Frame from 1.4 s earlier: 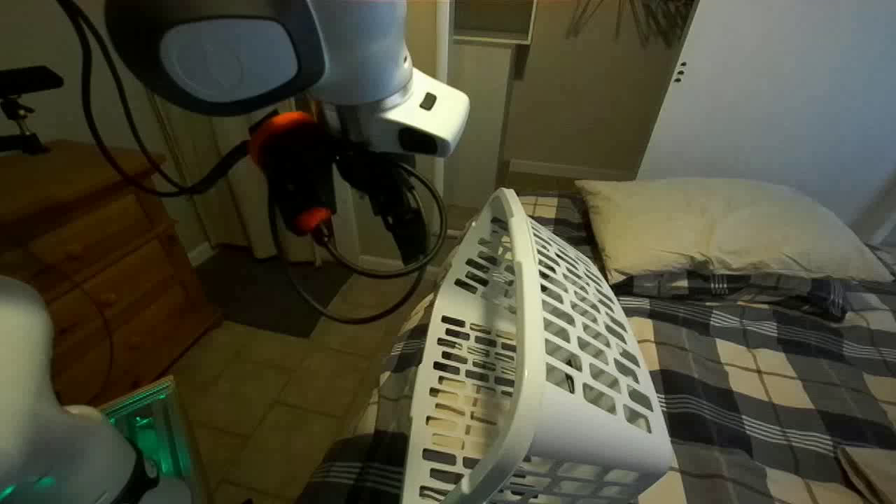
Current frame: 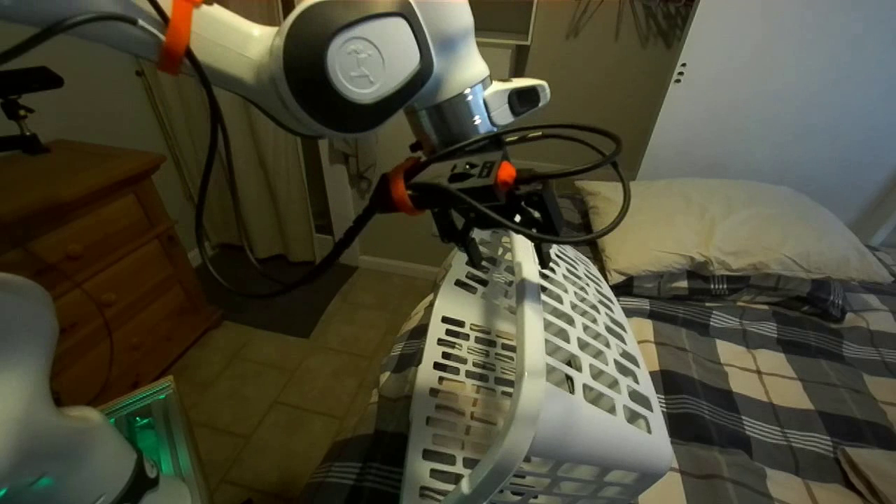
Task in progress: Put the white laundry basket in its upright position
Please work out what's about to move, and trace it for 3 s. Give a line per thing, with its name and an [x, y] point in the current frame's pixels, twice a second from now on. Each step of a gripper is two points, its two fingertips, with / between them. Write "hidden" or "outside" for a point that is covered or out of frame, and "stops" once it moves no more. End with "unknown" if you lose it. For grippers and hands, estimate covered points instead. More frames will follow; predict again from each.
white laundry basket: [529, 375] [529, 375] [534, 376] [552, 376] [585, 372] [655, 385] [671, 389]
gripper: [546, 264]/[483, 264] [568, 234]/[509, 252] [581, 243]/[523, 262] [630, 223]/[568, 243] [672, 217]/[605, 228] [664, 236]/[598, 229] [623, 247]/[563, 224]

